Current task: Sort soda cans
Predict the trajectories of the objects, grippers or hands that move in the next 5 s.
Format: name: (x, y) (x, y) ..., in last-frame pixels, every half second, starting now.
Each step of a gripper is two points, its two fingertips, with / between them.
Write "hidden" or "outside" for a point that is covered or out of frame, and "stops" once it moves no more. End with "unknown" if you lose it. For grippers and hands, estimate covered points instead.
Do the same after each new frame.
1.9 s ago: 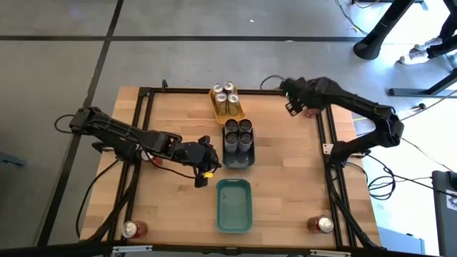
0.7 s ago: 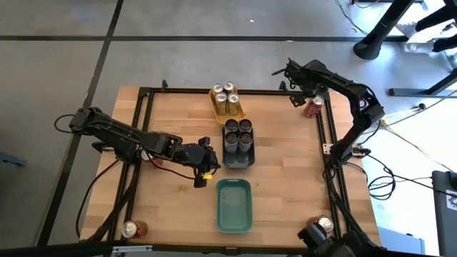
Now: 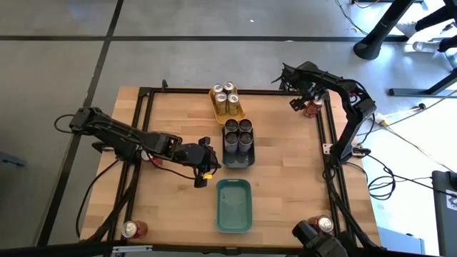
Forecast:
red soda can: (313, 107) (307, 110) (301, 113) (298, 116) (299, 116) (298, 117) (291, 125) (274, 148) (252, 166) (244, 169) (245, 185)
robot's left gripper: (221, 167)/(221, 167) (222, 167)/(222, 167) (222, 167)/(222, 167) (222, 167)/(222, 167) (222, 167)/(222, 167) (222, 167)/(222, 167) (222, 167)/(222, 167) (223, 168)/(223, 168) (231, 169)/(231, 169) (231, 174)/(231, 174) (228, 176)/(228, 176)
robot's right gripper: (306, 108)/(319, 100) (301, 111)/(314, 102) (293, 117)/(304, 106) (296, 113)/(307, 102) (294, 113)/(307, 105) (295, 116)/(305, 109) (291, 120)/(301, 112) (280, 150)/(285, 138) (254, 173)/(255, 158) (244, 172)/(245, 157) (240, 181)/(240, 165)

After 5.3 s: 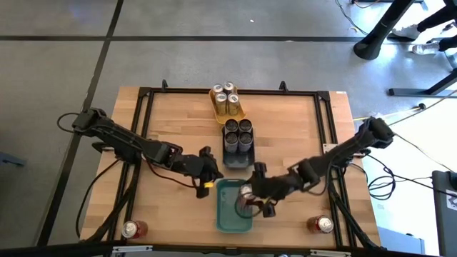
robot's left gripper: (223, 177)/(223, 177) (222, 176)/(222, 176) (222, 176)/(222, 176) (222, 176)/(222, 176) (222, 176)/(222, 176) (222, 167)/(222, 171) (189, 141)/(192, 154) (174, 139)/(180, 151) (166, 140)/(172, 156) (157, 139)/(165, 156) (149, 142)/(157, 159)
robot's right gripper: (245, 200)/(243, 184) (240, 193)/(240, 177) (241, 191)/(243, 176) (241, 194)/(243, 175) (242, 192)/(243, 172) stops

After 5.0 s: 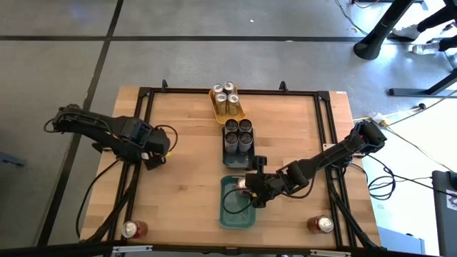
red soda can: (151, 158) (151, 158) (151, 158) (151, 158) (151, 158) (165, 155) (186, 155) (207, 164) (216, 174) (219, 176) (221, 180)
robot's left gripper: (148, 142)/(156, 159) (142, 143)/(149, 159) (146, 143)/(150, 160) (150, 145)/(152, 163) (150, 146)/(150, 161) (159, 147)/(163, 160) (179, 144)/(182, 157) (203, 155)/(204, 170) (212, 163)/(210, 179) (222, 165)/(219, 182) (223, 168)/(221, 185)
robot's right gripper: (243, 190)/(244, 170) (241, 190)/(243, 170) (241, 190)/(243, 170) (241, 190)/(243, 170) (241, 190)/(243, 170) (241, 190)/(243, 170) (241, 190)/(242, 169) (234, 190)/(236, 170) (230, 181)/(230, 180) (227, 184)/(227, 184) (244, 188)/(244, 188)

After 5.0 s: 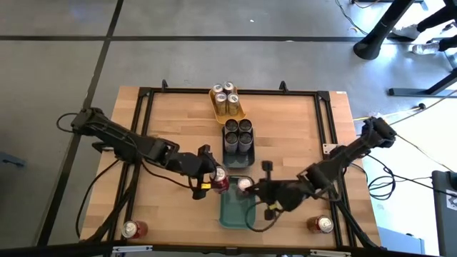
red soda can: (221, 180) (228, 185) (231, 185) stops
robot's left gripper: (223, 168)/(221, 185) (231, 176)/(230, 191) (234, 173)/(234, 188) (233, 172)/(234, 188) (231, 173)/(231, 189) (231, 174)/(231, 192) (225, 171)/(224, 190) (216, 178)/(211, 199) (210, 178)/(204, 201) (166, 190)/(169, 209) (140, 205)/(146, 223)
robot's right gripper: (244, 188)/(244, 188) (249, 184)/(249, 184) (249, 184)/(249, 184) (249, 184)/(249, 184) (249, 187)/(249, 187) (249, 188)/(249, 187) (249, 192)/(249, 184) (250, 192)/(250, 183) (250, 191)/(251, 183) (250, 189)/(250, 180) (247, 183)/(248, 175)

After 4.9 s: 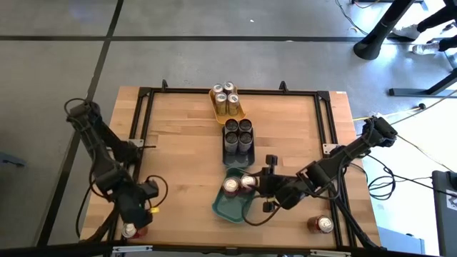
red soda can: (135, 229) (135, 229) (135, 229) hidden hidden hidden (182, 207) (205, 196) (211, 196) (218, 190) (221, 188)
robot's left gripper: (143, 202)/(149, 220) (126, 212)/(134, 230) (126, 217)/(133, 236) (126, 220)/(131, 240) (127, 221)/(131, 237) (136, 219)/(142, 233) (175, 198)/(177, 213) (205, 185)/(203, 202) (212, 183)/(207, 202) (215, 178)/(211, 196) (218, 178)/(213, 197)
robot's right gripper: (248, 184)/(248, 176) (247, 182)/(248, 174) (248, 182)/(249, 174) (248, 182)/(249, 174) (249, 182)/(250, 174) (256, 188)/(256, 179) (247, 194)/(247, 186) (235, 195)/(235, 194) stops

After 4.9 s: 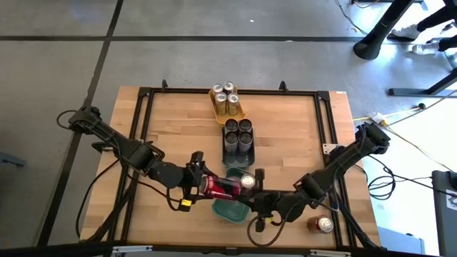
red soda can: (221, 188) (221, 187) (219, 189) (224, 201) (224, 199) (222, 196) (222, 198) (221, 200) stops
robot's left gripper: (217, 178)/(213, 197) (222, 178)/(217, 198) (223, 179)/(219, 198) (228, 191)/(223, 208) (228, 193)/(223, 208) (227, 188)/(223, 202) (225, 188)/(221, 202) (224, 185)/(219, 203) (219, 180)/(214, 199) (212, 174)/(208, 193) (212, 173)/(208, 192)
robot's right gripper: (232, 194)/(232, 194) (228, 194)/(228, 193) (237, 198)/(237, 198) (258, 200)/(258, 200) (259, 194)/(259, 193) (259, 193)/(259, 193) (258, 192)/(258, 191) (258, 193)/(258, 192) (256, 201)/(256, 201) (275, 207)/(280, 192) (309, 219)/(317, 202)

